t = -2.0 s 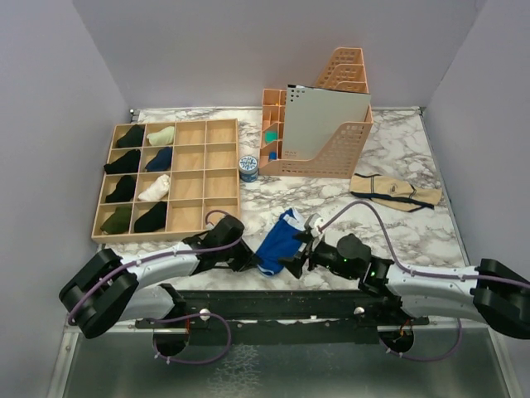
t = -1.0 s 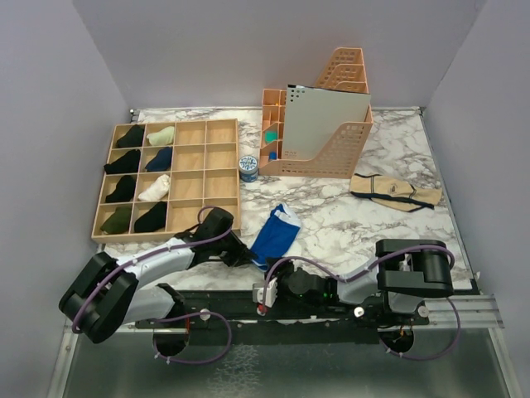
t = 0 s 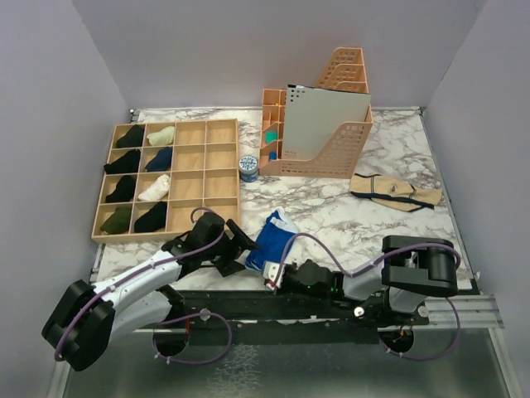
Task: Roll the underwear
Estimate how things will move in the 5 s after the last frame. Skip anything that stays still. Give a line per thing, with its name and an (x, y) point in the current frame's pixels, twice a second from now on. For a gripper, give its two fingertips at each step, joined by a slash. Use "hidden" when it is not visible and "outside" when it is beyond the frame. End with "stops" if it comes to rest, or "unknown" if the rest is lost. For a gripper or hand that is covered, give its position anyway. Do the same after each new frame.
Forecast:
blue underwear with white trim: (272, 241) (272, 243) (272, 240) (272, 239) (272, 239) (274, 238) (278, 236) (279, 235) (279, 235) (278, 233) (275, 228)
robot's left gripper: (244, 265)/(259, 246) (241, 256)/(257, 243) (243, 253)/(259, 246) (243, 257)/(256, 251) (252, 253)/(262, 248) (256, 250)/(259, 249) (259, 250)/(263, 248) stops
robot's right gripper: (262, 269)/(262, 269) (266, 264)/(266, 264) (266, 255)/(266, 255) (268, 253)/(269, 253) (269, 254)/(270, 254) (270, 256)/(276, 253) (282, 257)/(290, 241) (278, 272)/(277, 256) (276, 267)/(275, 253) (274, 260)/(273, 252) (277, 250)/(277, 248)

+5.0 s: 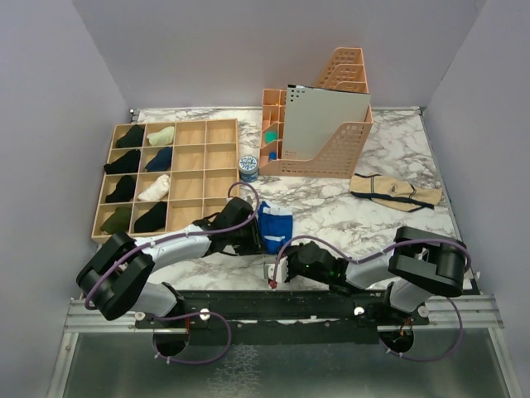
blue underwear with white trim: (275, 228) (269, 238) (259, 248) (259, 251) (259, 252) (261, 253) (262, 251) (262, 251) (257, 257) stops
robot's left gripper: (262, 251)/(268, 250) (252, 251)/(269, 246) (236, 258)/(257, 251) (234, 269)/(252, 260) (246, 264)/(248, 263) (248, 263)/(248, 263) (250, 263)/(250, 263) (248, 264)/(251, 262) (236, 261)/(252, 253) (235, 264)/(251, 256) (236, 267)/(249, 261)
robot's right gripper: (277, 250)/(277, 248) (266, 263)/(266, 261) (260, 272)/(261, 271) (259, 273)/(260, 271) (260, 274)/(261, 271) (264, 289)/(265, 265) (259, 276)/(259, 265) (259, 270)/(259, 269) (253, 279)/(253, 278) (257, 274)/(257, 274) (258, 270)/(259, 270)

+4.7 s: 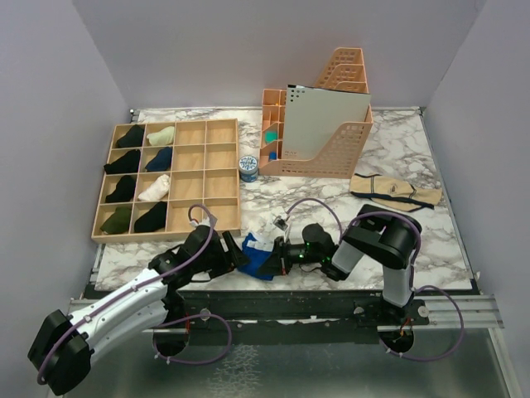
blue underwear with white trim: (258, 257) (259, 257) (260, 256) (263, 255) (266, 253) (268, 252) (268, 251) (268, 249) (267, 255) (270, 260) (273, 260)
robot's left gripper: (234, 268)/(249, 260) (238, 268)/(250, 261) (244, 265)/(252, 260) (248, 261)/(256, 257) (250, 260)/(258, 257) (250, 260)/(257, 257) (250, 260)/(257, 257) (246, 260)/(258, 255) (241, 256)/(258, 249) (246, 256)/(263, 251) (248, 259)/(265, 255)
robot's right gripper: (257, 272)/(257, 271) (260, 270)/(261, 270) (259, 269)/(263, 268) (265, 266)/(274, 261) (283, 243)/(301, 232) (268, 281)/(270, 258) (270, 274)/(270, 260) (269, 270)/(270, 263) (268, 272)/(270, 267) (272, 274)/(273, 271) (278, 271)/(279, 270)

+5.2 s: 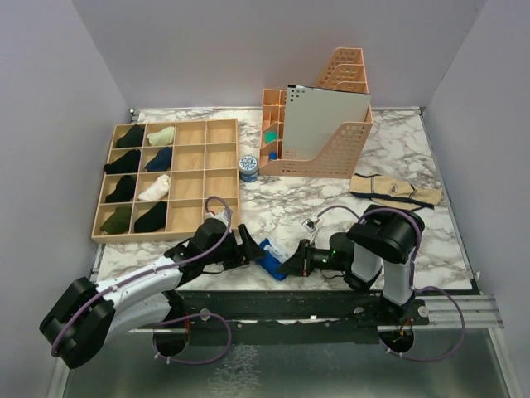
blue underwear with white trim: (273, 260) (274, 260) (275, 258) (273, 255) (273, 253) (274, 256) (277, 256) (280, 256) (282, 253) (287, 250) (283, 242)
robot's left gripper: (249, 260)/(266, 254) (265, 255)/(265, 255) (264, 252)/(265, 252) (264, 253)/(265, 253) (264, 253)/(265, 253) (249, 250)/(270, 239) (250, 256)/(270, 246) (266, 257)/(283, 249) (274, 253)/(289, 244) (281, 248)/(288, 244) (287, 244)/(295, 242)
robot's right gripper: (278, 270)/(279, 270) (279, 271)/(282, 269) (276, 246)/(283, 231) (269, 277)/(276, 259) (274, 266)/(275, 262) (275, 264)/(277, 262) (279, 261)/(281, 260) (280, 257)/(282, 258) (283, 260)/(284, 262) (283, 260)/(285, 262) (289, 257)/(294, 261)

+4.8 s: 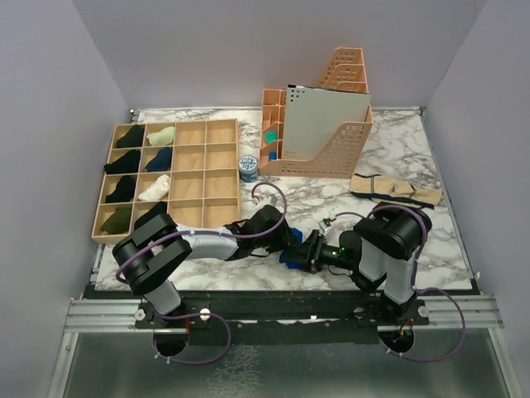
blue underwear with white trim: (292, 249) (268, 231) (244, 212) (224, 203) (211, 206) (197, 209) (189, 213) (185, 217) stops
robot's left gripper: (289, 244)/(297, 242) (280, 245)/(288, 244) (258, 229)/(265, 227) (196, 191)/(202, 187) (186, 214)/(191, 209) (186, 201)/(190, 195) (184, 213)/(188, 208) (180, 218)/(185, 213) (181, 218)/(189, 211) (172, 221)/(192, 203) (184, 194)/(208, 183)
robot's right gripper: (284, 258)/(288, 265) (298, 249)/(307, 251) (306, 247)/(319, 249) (303, 242)/(315, 243) (302, 244)/(315, 245) (303, 249)/(316, 250) (303, 251)/(315, 252) (302, 251)/(315, 252) (300, 247)/(313, 247) (299, 243)/(311, 244) (319, 209)/(341, 213)

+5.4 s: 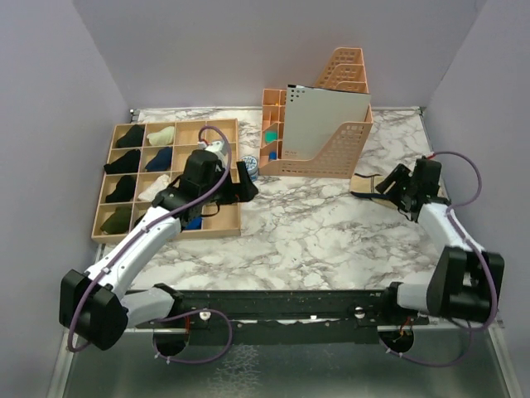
beige underwear with dark trim: (395, 192) (395, 192) (394, 190) (385, 187) (359, 187) (346, 195) (319, 237) (301, 268) stops
robot's left gripper: (231, 192)/(256, 190) (245, 214)/(269, 214) (246, 214)/(270, 213) (244, 214)/(268, 213) (242, 213)/(266, 211) (229, 213)/(254, 210) (228, 215)/(254, 210) (226, 214)/(252, 209) (241, 222)/(265, 221) (292, 207)/(313, 219) (324, 227)/(336, 247)
robot's right gripper: (376, 187)/(390, 198) (350, 186)/(361, 197) (359, 189)/(366, 201) (363, 192)/(363, 192) (368, 169)/(368, 169) (355, 165)/(355, 165) (324, 204)/(324, 204) (301, 302)/(301, 302) (301, 282)/(316, 282) (341, 268)/(354, 278) (346, 269)/(353, 275)

